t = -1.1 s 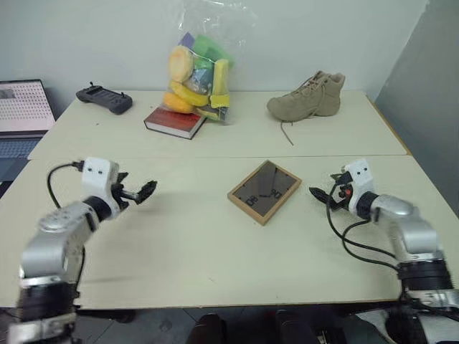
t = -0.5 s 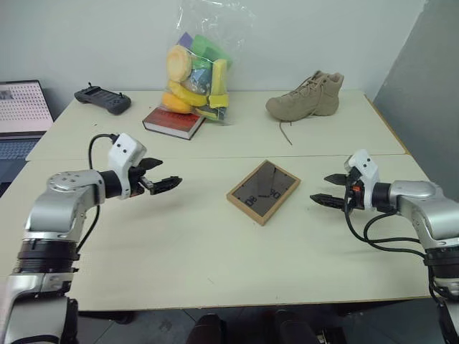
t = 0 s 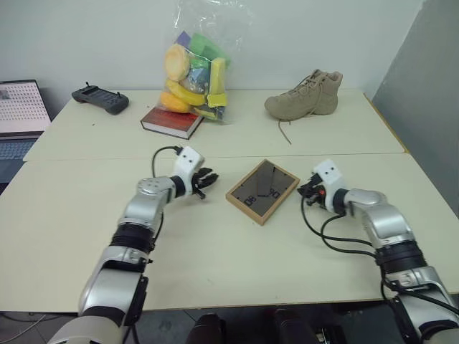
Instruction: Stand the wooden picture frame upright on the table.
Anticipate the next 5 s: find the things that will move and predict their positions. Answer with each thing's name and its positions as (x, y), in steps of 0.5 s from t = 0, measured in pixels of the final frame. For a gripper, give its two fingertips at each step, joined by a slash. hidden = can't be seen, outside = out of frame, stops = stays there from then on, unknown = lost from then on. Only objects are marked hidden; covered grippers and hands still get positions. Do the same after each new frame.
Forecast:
wooden picture frame: (264, 192) (251, 201) (241, 214) (235, 221) (231, 223) (235, 222) (224, 222) (221, 204) (218, 186) (222, 176) (221, 175)
left gripper: (219, 176)/(212, 170) (221, 201)/(218, 197) (216, 221)/(214, 217) (205, 206)/(203, 204) (193, 216)/(190, 213) (200, 245)/(198, 242) (221, 244)/(225, 239) (222, 231)/(226, 226) (223, 219)/(227, 214) (227, 213)/(230, 208) (224, 211)/(228, 206)
right gripper: (297, 189)/(302, 186) (276, 191)/(278, 188) (259, 197)/(261, 195) (257, 209)/(260, 207) (269, 213)/(271, 210) (260, 211)/(262, 209) (248, 218)/(250, 215) (252, 191)/(256, 186) (257, 165)/(261, 158) (245, 162)/(251, 147) (246, 175)/(251, 152)

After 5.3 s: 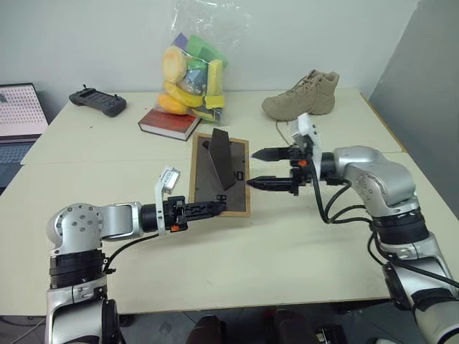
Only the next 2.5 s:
wooden picture frame: (220, 174) (227, 169) (230, 176) (231, 156) (217, 161) (221, 166)
left gripper: (222, 210)/(227, 206) (227, 206)/(233, 201) (230, 214)/(236, 209) (192, 183)/(195, 171) (208, 207)/(179, 196) (199, 206)/(171, 194)
right gripper: (246, 182)/(251, 156) (257, 171)/(260, 138) (247, 164)/(242, 154) (252, 162)/(252, 146) (227, 183)/(231, 175) (250, 190)/(260, 177)

